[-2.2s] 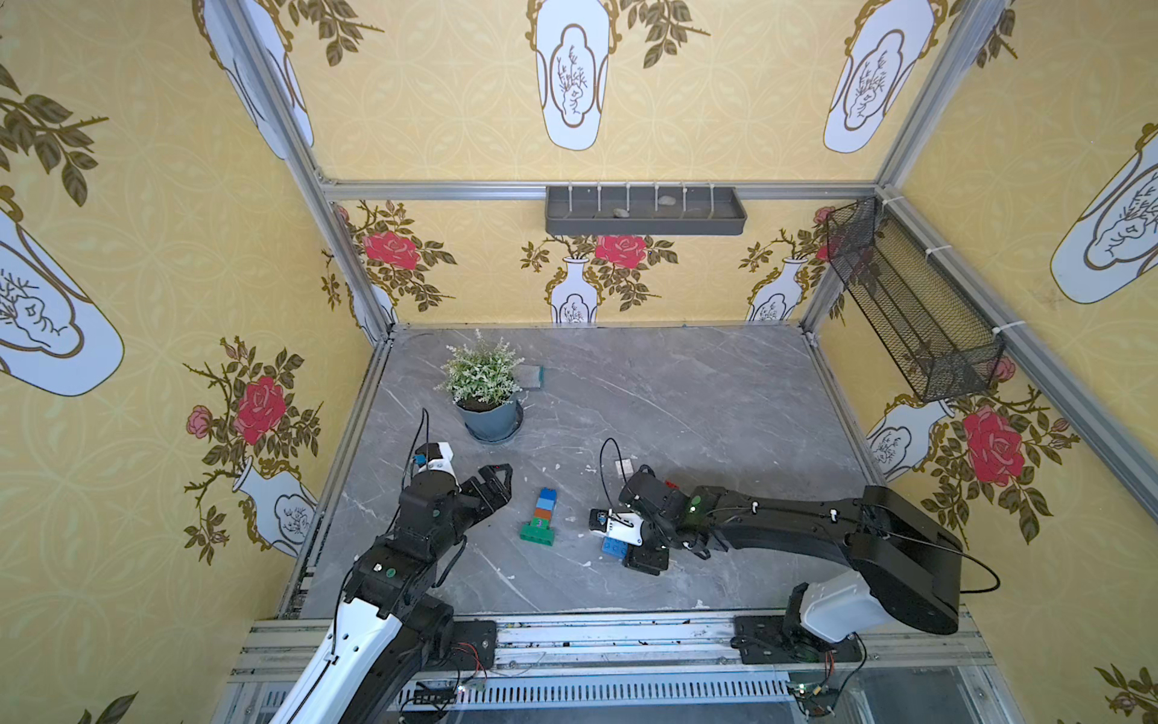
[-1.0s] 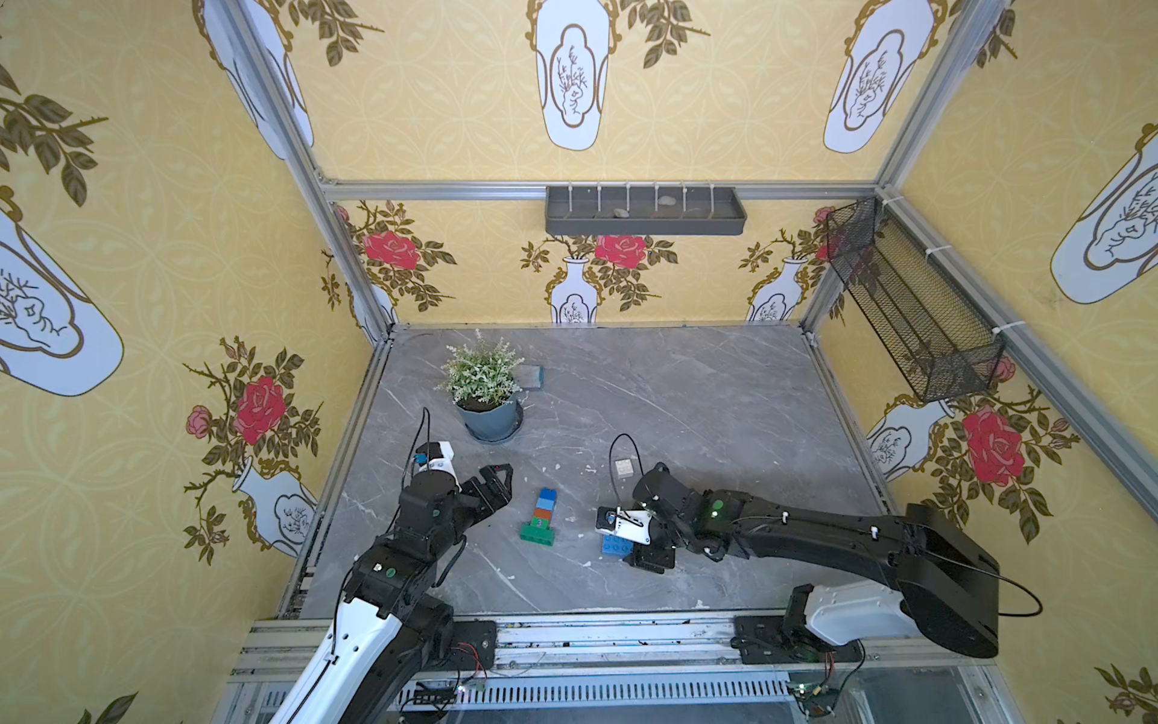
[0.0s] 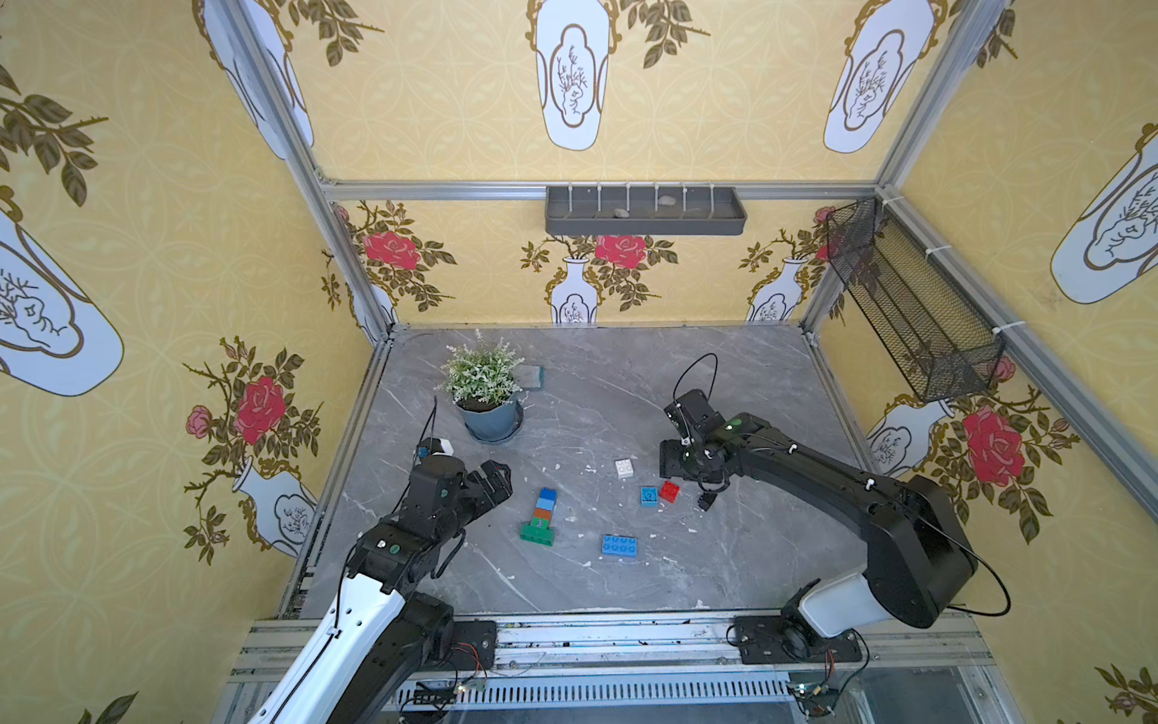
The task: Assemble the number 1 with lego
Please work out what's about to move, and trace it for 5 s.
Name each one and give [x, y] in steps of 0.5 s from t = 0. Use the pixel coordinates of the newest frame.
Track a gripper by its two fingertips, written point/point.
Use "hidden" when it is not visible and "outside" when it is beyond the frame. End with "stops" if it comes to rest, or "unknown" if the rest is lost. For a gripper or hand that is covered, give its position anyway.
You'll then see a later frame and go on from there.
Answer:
robot's right gripper: [662, 466]/[694, 470] [662, 475]/[690, 488] [659, 482]/[680, 494] [663, 487]/[675, 495] [667, 474]/[681, 479] [631, 485]/[642, 475] [619, 549]/[620, 533] stops

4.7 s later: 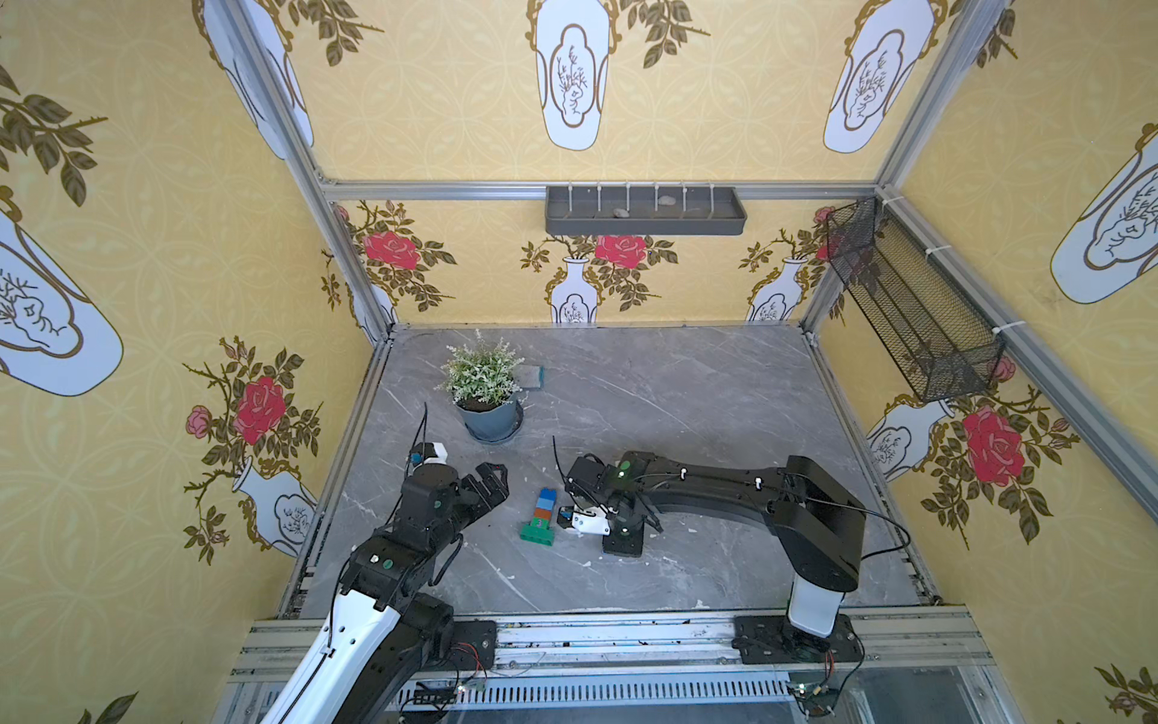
robot's left gripper: [467, 494]/[504, 469] [466, 494]/[504, 469] [469, 493]/[507, 469] [526, 500]/[559, 487] [569, 526]/[606, 524] [584, 538]/[611, 535] [590, 536]/[613, 533] [595, 537]/[617, 534] [599, 538]/[617, 536] [603, 541]/[617, 539] [608, 543]/[617, 541]
robot's right gripper: [622, 553]/[623, 537] [618, 552]/[620, 531] [607, 542]/[613, 512] [634, 502]/[662, 488] [666, 497]/[693, 503] [635, 532]/[657, 539] [626, 536]/[644, 542] [629, 536]/[644, 543] [624, 536]/[636, 541] stops

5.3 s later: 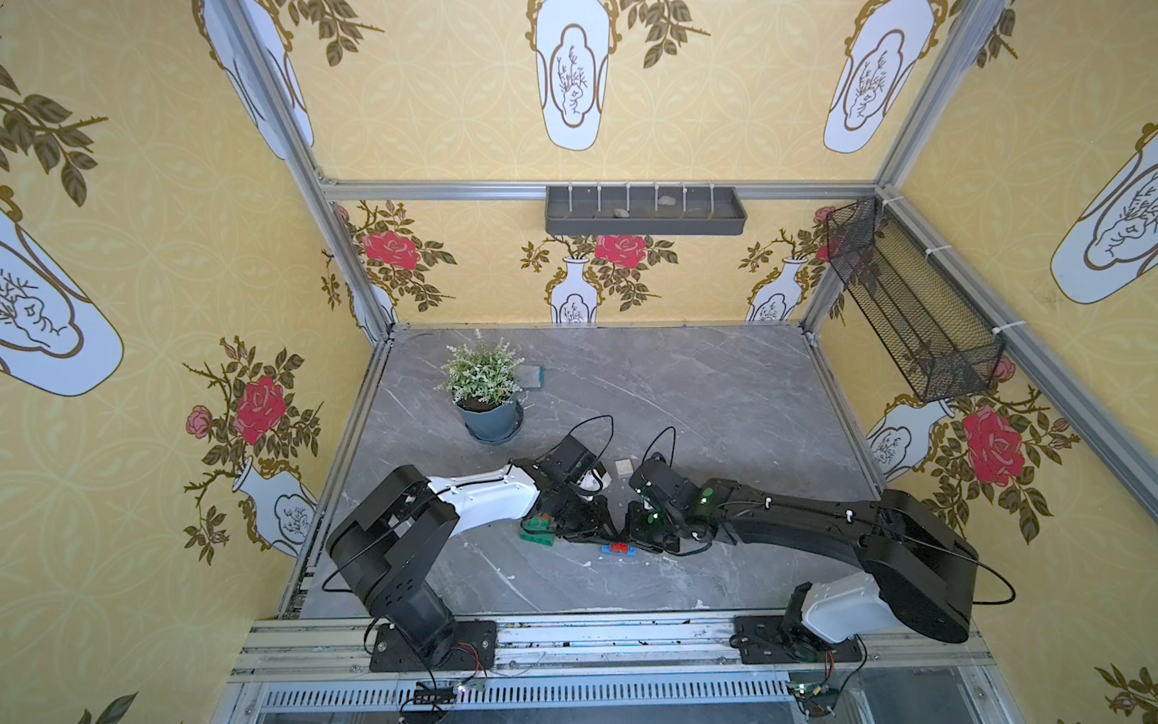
small black lego brick: hidden hidden hidden hidden hidden hidden [705, 498] [702, 491] [699, 485] [668, 482] [631, 480]
robot's left gripper: [609, 543]/[617, 542] [610, 543]/[615, 542] [607, 542]/[613, 541] [597, 527]/[611, 527] [570, 491]/[588, 493] [542, 470]/[562, 470] [539, 473]/[558, 472] [535, 473]/[555, 470] [534, 469]/[556, 466] [548, 453]/[573, 462] [581, 454]/[603, 492]
robot's right gripper: [623, 543]/[629, 545] [624, 545]/[630, 547] [621, 544]/[627, 545] [624, 526]/[640, 530] [658, 509]/[681, 517] [699, 497]/[733, 515] [696, 491]/[719, 503] [700, 498]/[712, 505] [694, 488]/[703, 493] [662, 459]/[670, 462] [613, 472]/[617, 472]

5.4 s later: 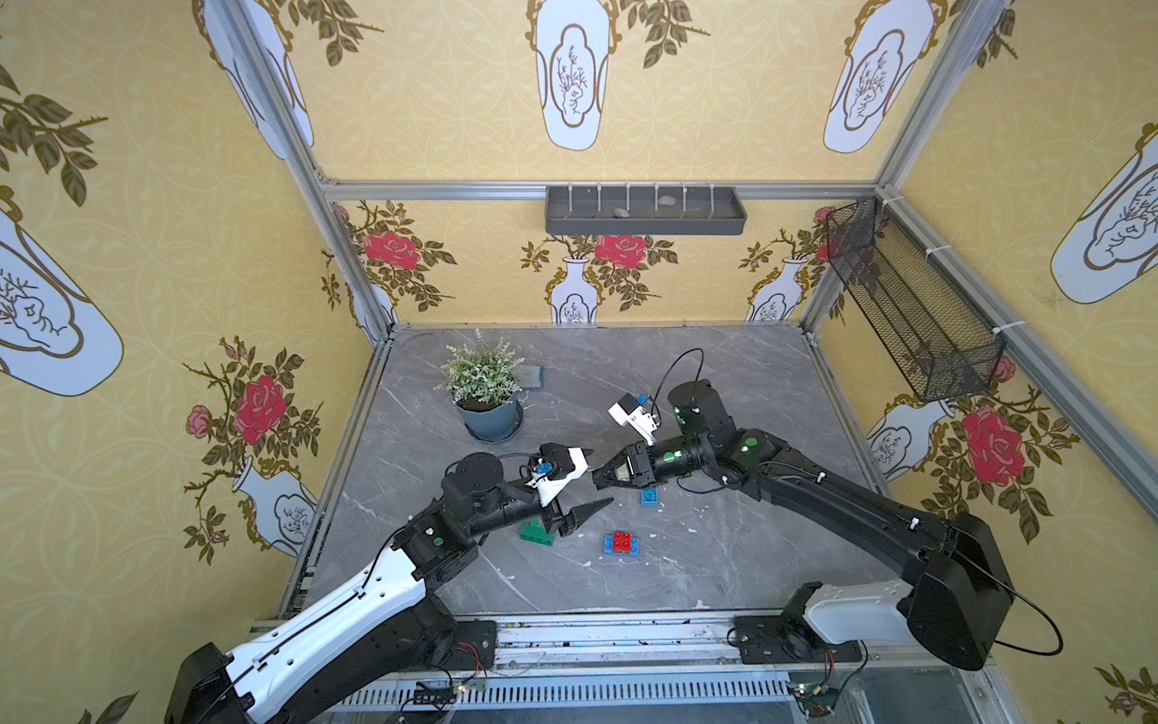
robot's left gripper: [594, 454]/[612, 498] [603, 464]/[615, 496] [604, 473]/[610, 491] [602, 471]/[609, 489] [600, 485]/[605, 503] [617, 527]/[616, 546] [629, 531]/[626, 548] [626, 529]/[624, 546] [636, 527]/[634, 544] [635, 523]/[635, 540] [627, 522]/[629, 539]
robot's right gripper: [595, 478]/[599, 479] [590, 484]/[594, 484] [589, 485]/[593, 485] [590, 484]/[601, 485] [636, 457]/[663, 463] [682, 451]/[721, 463] [691, 462]/[732, 478] [691, 464]/[734, 484] [706, 455]/[749, 477] stops

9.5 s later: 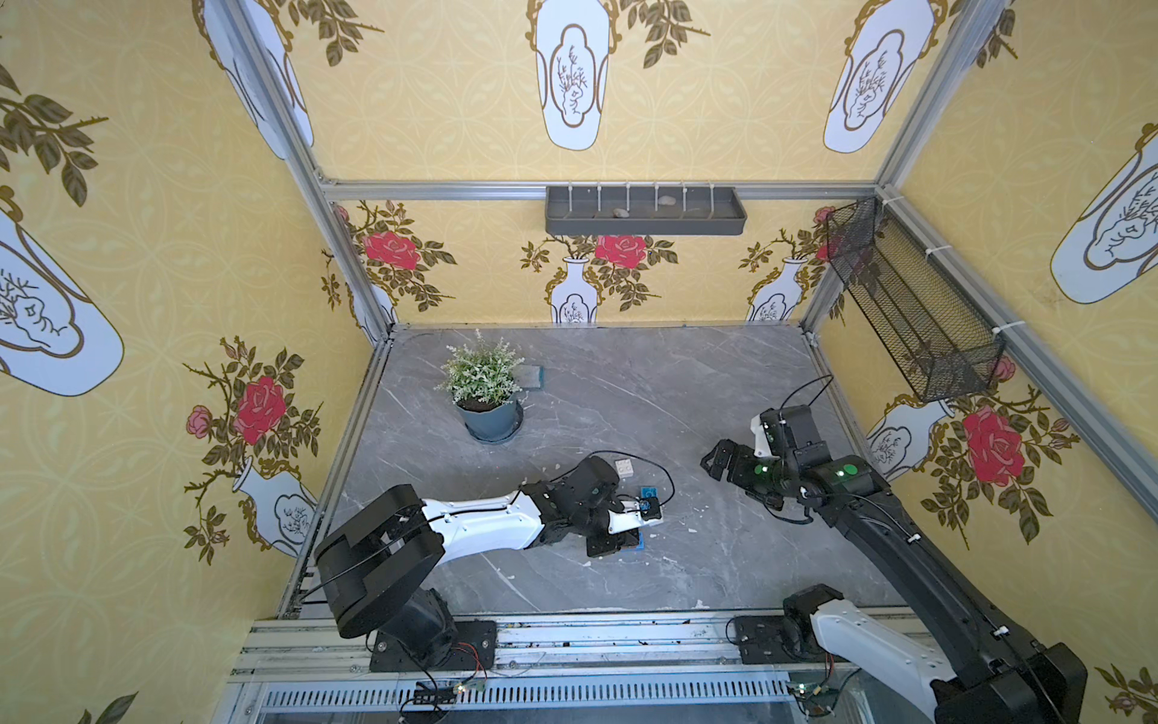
robot's left gripper: [633, 526]/[635, 542] [631, 525]/[634, 540] [632, 521]/[636, 537] [633, 518]/[637, 534] [619, 497]/[632, 534] [597, 495]/[618, 502] [606, 518]/[621, 519] [614, 527]/[625, 526] [621, 522]/[626, 522] stops
robot's right gripper: [703, 462]/[743, 483] [705, 462]/[745, 483] [705, 461]/[745, 482] [703, 458]/[743, 479] [699, 462]/[738, 483] [648, 503]/[676, 509] [635, 518]/[653, 521] [632, 522]/[645, 524] stops

